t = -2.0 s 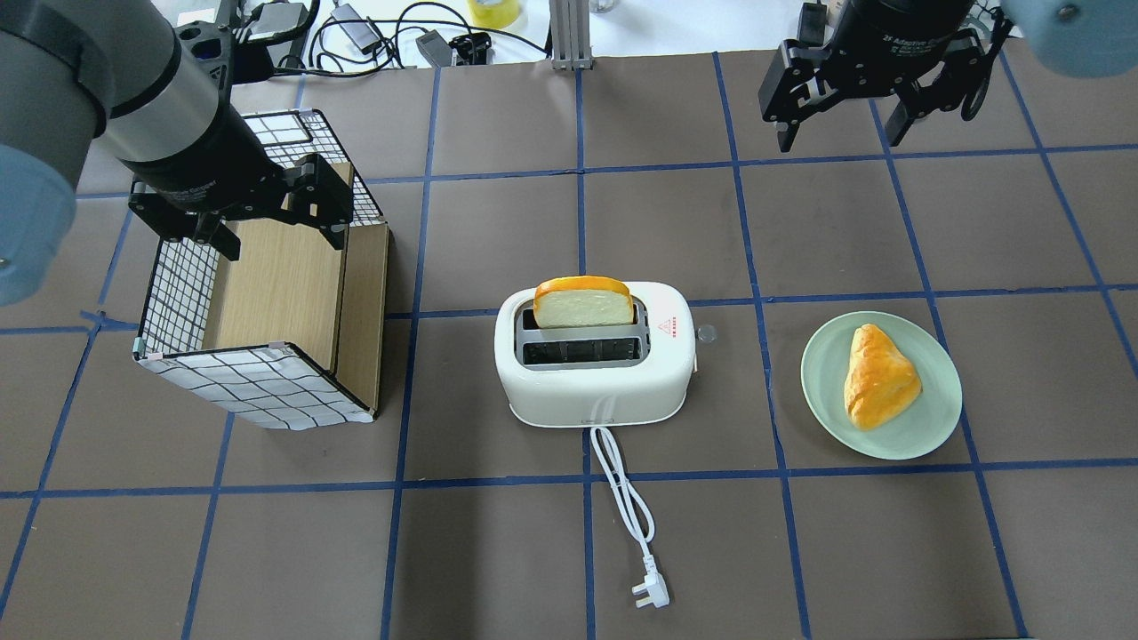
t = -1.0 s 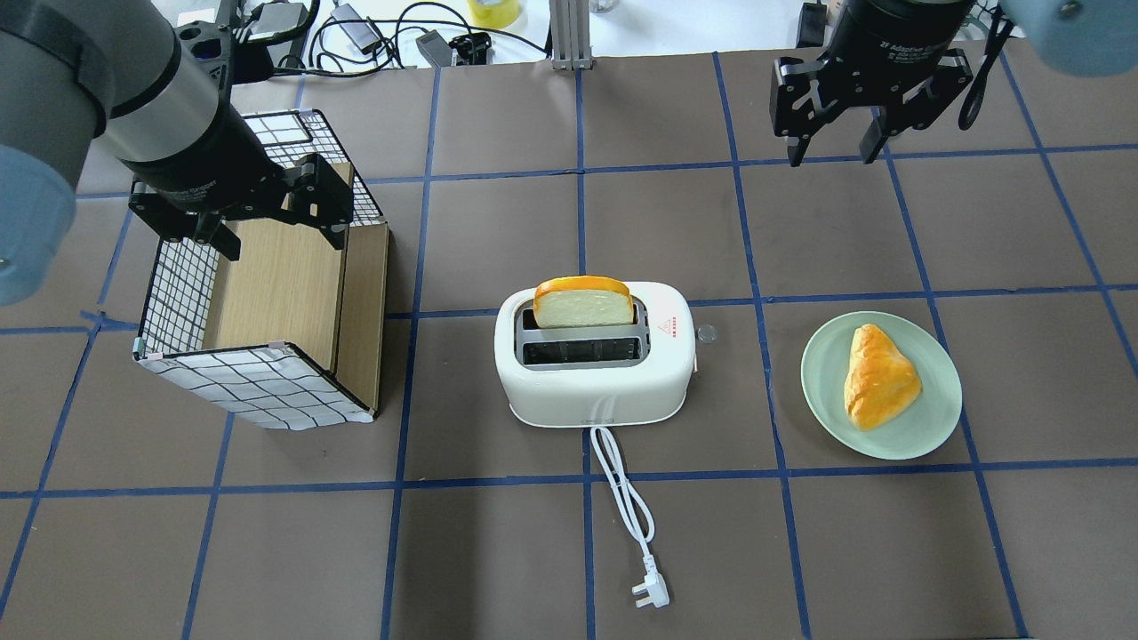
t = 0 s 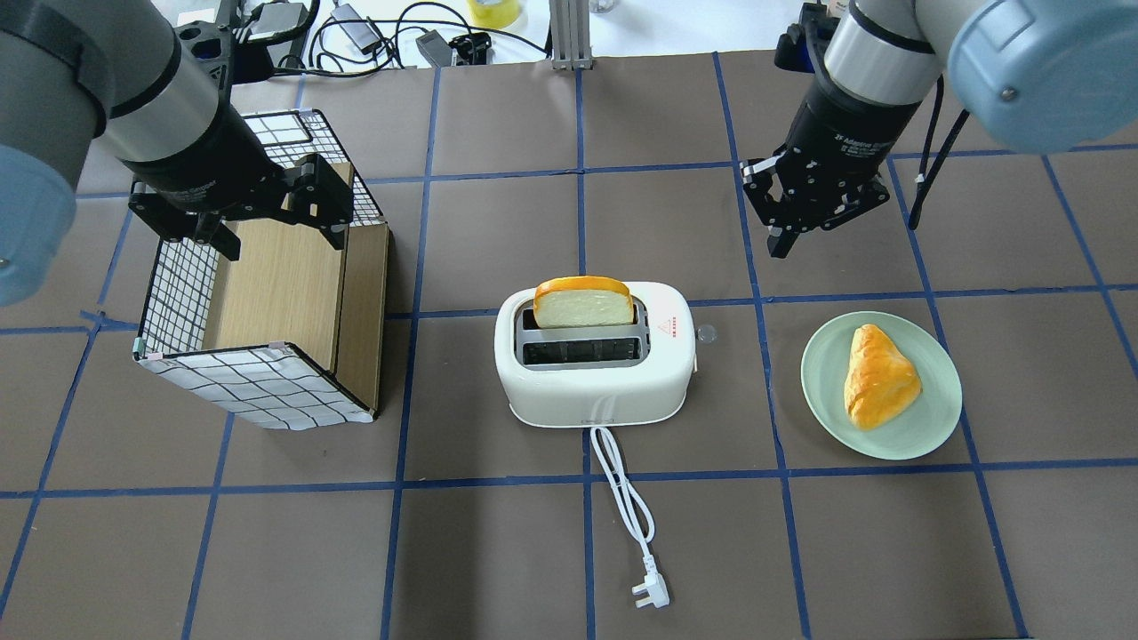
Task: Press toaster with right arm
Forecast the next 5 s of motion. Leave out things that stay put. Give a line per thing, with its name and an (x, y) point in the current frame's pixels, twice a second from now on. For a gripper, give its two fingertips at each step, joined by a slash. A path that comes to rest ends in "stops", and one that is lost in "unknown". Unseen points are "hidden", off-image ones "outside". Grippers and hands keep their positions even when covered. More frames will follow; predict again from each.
grey toaster lever knob: (706, 332) (706, 332) (706, 332) (706, 332) (706, 335) (704, 341) (701, 350) (701, 355) (699, 357) (700, 353) (703, 346)
robot's right gripper: (775, 250)/(776, 250) (741, 284)/(742, 284) (717, 305)/(717, 305) (712, 312)/(712, 312) (711, 321)/(711, 321) (709, 326)/(709, 326) (701, 334)/(701, 334) (699, 340)/(699, 340) (699, 342)/(699, 342) (706, 329)/(706, 329) (754, 259)/(754, 259)

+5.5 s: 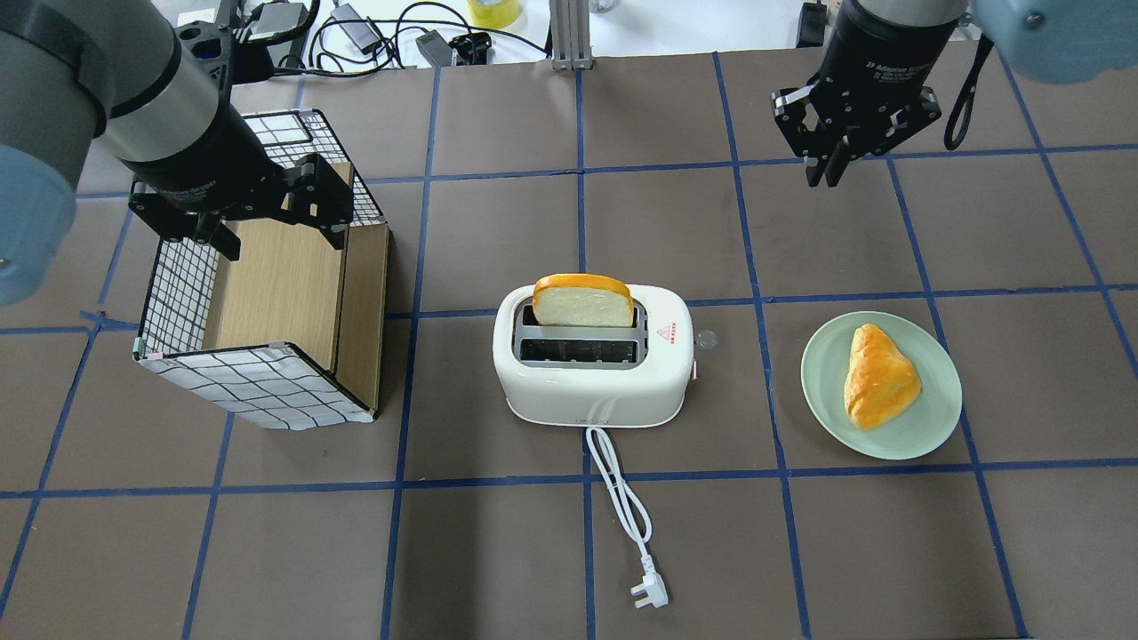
robot's right gripper: (811, 181)/(826, 181) (800, 132)/(877, 129) (788, 131)/(883, 128) (801, 104)/(897, 98) (806, 97)/(903, 91) (805, 106)/(902, 100) (807, 106)/(905, 99) (809, 105)/(907, 98) (812, 96)/(912, 89) (817, 94)/(917, 87) (815, 106)/(913, 99)

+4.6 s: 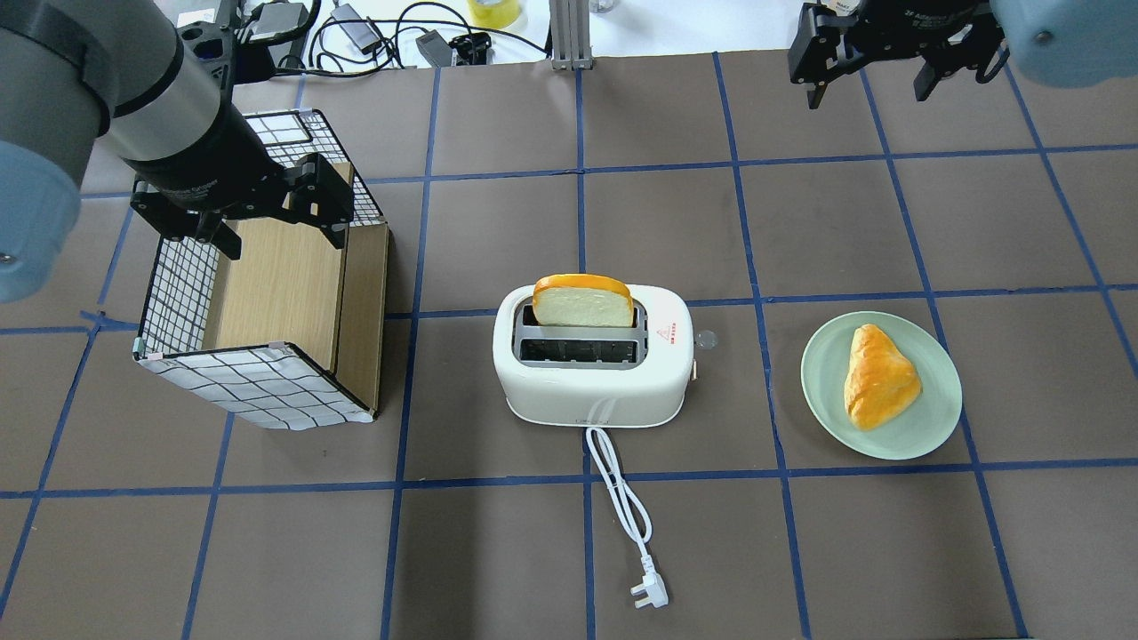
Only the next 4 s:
robot's right gripper: (817, 98)/(916, 91) (815, 102)/(914, 96) (815, 102)/(914, 96) (818, 107)/(916, 100) (810, 137)/(906, 132) (785, 154)/(878, 153) (767, 152)/(858, 155) (777, 146)/(867, 149) (789, 142)/(880, 145)

